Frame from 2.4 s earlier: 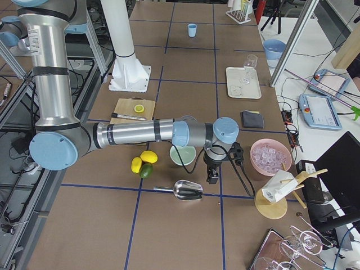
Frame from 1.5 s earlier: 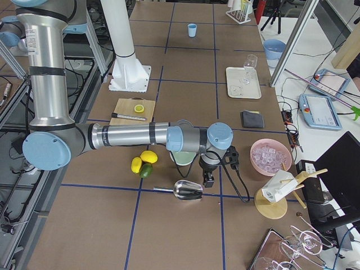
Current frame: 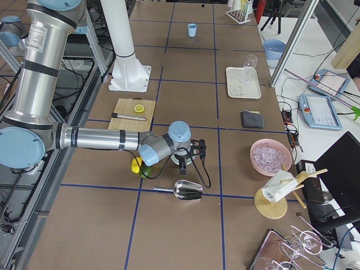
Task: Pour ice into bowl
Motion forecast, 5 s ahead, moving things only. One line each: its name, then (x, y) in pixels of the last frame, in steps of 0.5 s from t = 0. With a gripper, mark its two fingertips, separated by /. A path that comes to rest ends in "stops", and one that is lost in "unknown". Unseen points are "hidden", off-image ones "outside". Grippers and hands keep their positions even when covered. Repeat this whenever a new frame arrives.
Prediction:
light green bowl: (183, 154) (183, 154) (184, 148) (188, 128) (187, 101) (185, 75) (183, 67) stops
robot's left gripper: (203, 5)/(201, 8) (202, 5)/(200, 8) (202, 5)/(200, 8) (202, 5)/(200, 9) (202, 5)/(200, 9) (205, 9)/(201, 13) (206, 13)/(200, 16) (207, 12)/(201, 15) (206, 12)/(200, 16) (204, 16)/(199, 19) (196, 20)/(193, 24)
robot's right gripper: (182, 153)/(181, 169) (180, 156)/(179, 171) (183, 160)/(183, 164) (186, 140)/(186, 141) (186, 102)/(186, 103) (180, 78)/(179, 79) (179, 73)/(178, 74) (180, 73)/(180, 73) (181, 71)/(180, 72) (188, 60)/(184, 69) (195, 62)/(190, 73)

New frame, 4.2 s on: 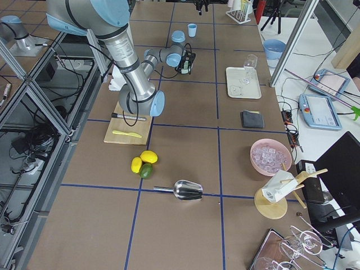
robot's left gripper: (206, 13)/(200, 16) (201, 19)/(197, 23) (194, 16)/(192, 20) (192, 18)/(190, 23) (190, 21)/(188, 26) (188, 24)/(186, 30) (189, 27)/(188, 33) (190, 30)/(190, 36) (192, 29)/(192, 35) (193, 30)/(193, 36) (195, 31)/(195, 35)
robot's right gripper: (182, 67)/(180, 72) (192, 59)/(187, 69) (196, 64)/(191, 75) stops

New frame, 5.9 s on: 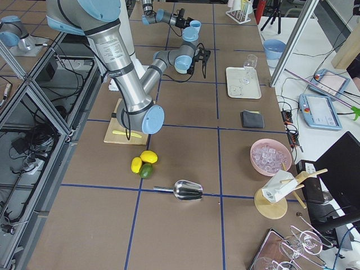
light blue cup: (195, 27) hidden hidden hidden hidden hidden hidden hidden hidden hidden (191, 44)
robot's left gripper: (198, 28)/(196, 34) (192, 39)/(188, 46) (190, 46)/(186, 54) (190, 50)/(186, 58) (190, 50)/(186, 57) (190, 50)/(186, 56) (190, 49)/(186, 54) (190, 50)/(187, 53) (191, 49)/(188, 52) (192, 46)/(188, 52) (195, 42)/(191, 50)
robot's right gripper: (196, 62)/(191, 74) (196, 64)/(191, 75) (196, 63)/(191, 75) (196, 64)/(191, 75) (196, 64)/(191, 75) (196, 64)/(191, 75) (196, 65)/(190, 76) stops

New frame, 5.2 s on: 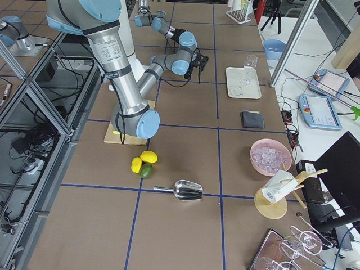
light blue cup: (191, 44) (192, 36) (193, 33) (194, 30) stops
robot's left gripper: (195, 40)/(192, 48) (194, 36)/(193, 42) (195, 31)/(195, 37) (195, 29)/(196, 33) (196, 28)/(197, 31) (196, 31)/(197, 34) (196, 31)/(197, 35) (196, 31)/(197, 35) (195, 28)/(195, 34) (191, 29)/(190, 36) (188, 30)/(185, 37)

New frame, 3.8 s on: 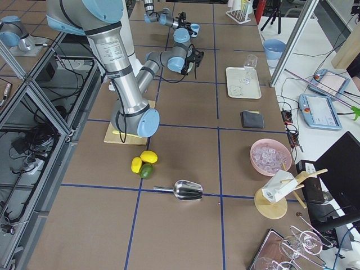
light green bowl: (184, 67) (184, 67) (184, 67) (184, 67) (184, 67) (184, 67) (184, 67) (184, 67) (184, 67) (185, 72) (188, 93)
robot's left gripper: (196, 29)/(196, 34) (193, 28)/(193, 35) (189, 30)/(187, 37) (186, 29)/(183, 36) (185, 25)/(180, 31) (186, 17)/(180, 23) (187, 10)/(181, 15) (189, 6)/(182, 11) stops
robot's right gripper: (192, 63)/(186, 74) (192, 63)/(186, 75) (192, 63)/(187, 74) (192, 63)/(187, 75) (192, 63)/(186, 75) (188, 62)/(183, 73) (185, 63)/(180, 73) (185, 67)/(181, 76) (182, 71)/(180, 75) (180, 71)/(180, 71) (188, 90)/(188, 91)

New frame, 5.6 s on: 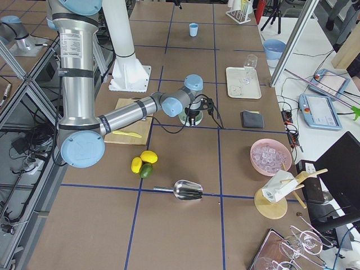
light green bowl: (191, 116) (190, 125) (189, 134) (188, 137) stops
robot's left gripper: (187, 4)/(181, 10) (187, 4)/(181, 10) (187, 3)/(181, 9) (188, 3)/(181, 9) (187, 4)/(181, 10) (188, 3)/(183, 7) outside/(189, 3) outside outside outside outside
robot's right gripper: (191, 125)/(191, 125) (187, 138)/(187, 138) (188, 143)/(188, 144) (188, 142)/(188, 145) (191, 129)/(192, 142) (198, 136)/(199, 153) (191, 149)/(193, 168) stops

